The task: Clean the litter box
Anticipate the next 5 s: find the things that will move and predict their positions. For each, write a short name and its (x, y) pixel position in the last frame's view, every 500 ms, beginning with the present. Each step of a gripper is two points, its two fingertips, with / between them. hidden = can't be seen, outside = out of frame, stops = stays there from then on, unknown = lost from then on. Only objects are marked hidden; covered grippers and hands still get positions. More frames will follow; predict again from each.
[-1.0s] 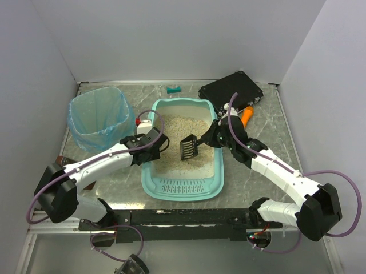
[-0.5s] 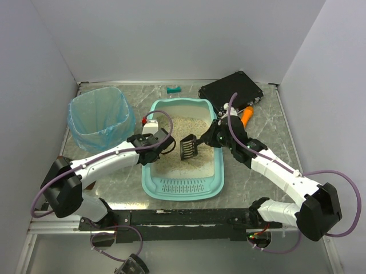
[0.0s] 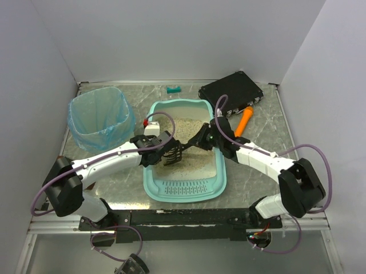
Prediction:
black slotted litter scoop: (180, 150) (172, 145) (172, 146) (178, 137) (184, 133) (193, 131) (195, 137) (195, 141) (193, 146) (195, 142) (199, 131)
robot's left gripper: (146, 157)/(150, 156) (144, 151)/(147, 152) (146, 157)/(150, 157) (148, 158)/(152, 158) (148, 156)/(152, 155) (146, 160)/(149, 159) (146, 159)/(149, 159) (145, 157)/(149, 156) (146, 155)/(149, 155) (144, 155)/(152, 153) (142, 145)/(161, 138)
robot's right gripper: (189, 142)/(191, 143) (178, 140)/(179, 141) (184, 140)/(185, 142) (191, 134)/(192, 135) (198, 129)/(199, 130) (215, 134)/(215, 135) (215, 135)/(216, 136) (216, 135)/(216, 136) (212, 138)/(212, 138) (214, 135)/(215, 135) (217, 126)/(218, 126)

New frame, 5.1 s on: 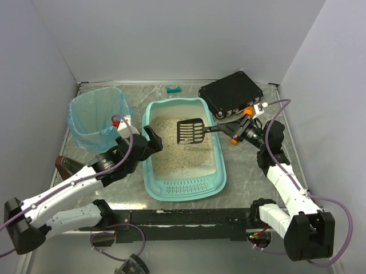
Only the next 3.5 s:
black slotted litter scoop: (199, 130) (174, 110) (126, 94) (102, 107) (101, 93) (180, 92) (186, 143) (180, 159)
robot's left gripper: (141, 145)/(160, 139) (131, 156)/(148, 149) (127, 162)/(143, 154) (125, 166)/(140, 156) (125, 166)/(140, 156) (125, 166)/(140, 156) (128, 166)/(144, 157) (125, 168)/(141, 158)
robot's right gripper: (217, 125)/(218, 126) (200, 103)/(201, 105) (147, 74)/(148, 76) (111, 99)/(113, 99) (108, 92)/(110, 89) (194, 90)/(196, 90) (197, 135)/(200, 136) (212, 123)/(230, 129)

